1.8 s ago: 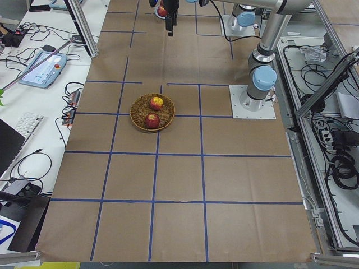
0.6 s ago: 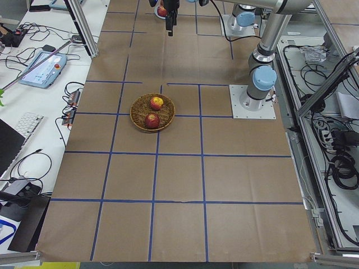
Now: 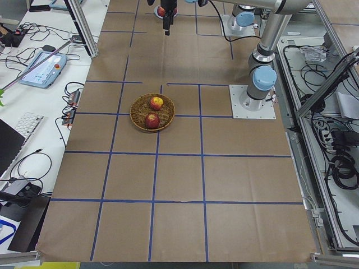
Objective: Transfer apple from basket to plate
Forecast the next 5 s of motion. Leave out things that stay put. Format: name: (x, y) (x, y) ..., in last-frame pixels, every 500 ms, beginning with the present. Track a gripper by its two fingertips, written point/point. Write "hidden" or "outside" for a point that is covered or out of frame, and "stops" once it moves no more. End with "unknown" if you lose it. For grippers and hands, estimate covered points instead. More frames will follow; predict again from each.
red-yellow apple: (156, 103) (156, 103) (156, 103) (156, 103) (156, 103) (156, 103) (155, 98) (153, 85) (150, 75) (154, 67) (158, 59)
robot's left gripper: (168, 36)/(171, 25) (168, 43)/(171, 33) (165, 72)/(170, 61) (159, 95)/(165, 84) (154, 104)/(160, 93) (155, 108)/(160, 97) (155, 109)/(159, 100) (151, 101)/(154, 95) (149, 75)/(151, 70) (156, 60)/(157, 55) (159, 58)/(160, 53)

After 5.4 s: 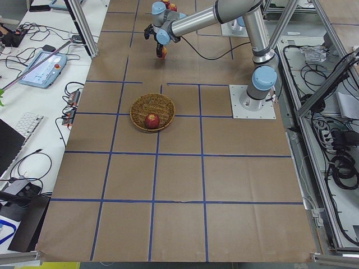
robot's left gripper: (160, 57)/(162, 53) (161, 57)/(162, 52) (161, 57)/(162, 51) (157, 48)/(159, 40) (156, 40)/(159, 30) (162, 41)/(164, 30) stops
robot's right gripper: outside outside outside outside outside outside outside (164, 20)/(165, 11) (161, 40)/(163, 31) (162, 51)/(164, 42) (161, 56)/(163, 48)

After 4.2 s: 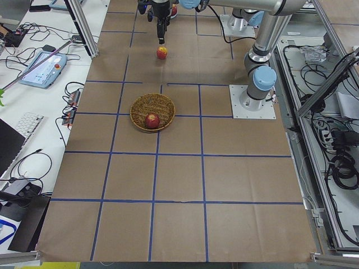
robot's right gripper: (161, 45)/(163, 37) (162, 54)/(164, 45) (161, 57)/(163, 48) (159, 53)/(160, 48) (155, 28)/(156, 23) outside outside outside (166, 2)/outside (166, 2)/outside outside

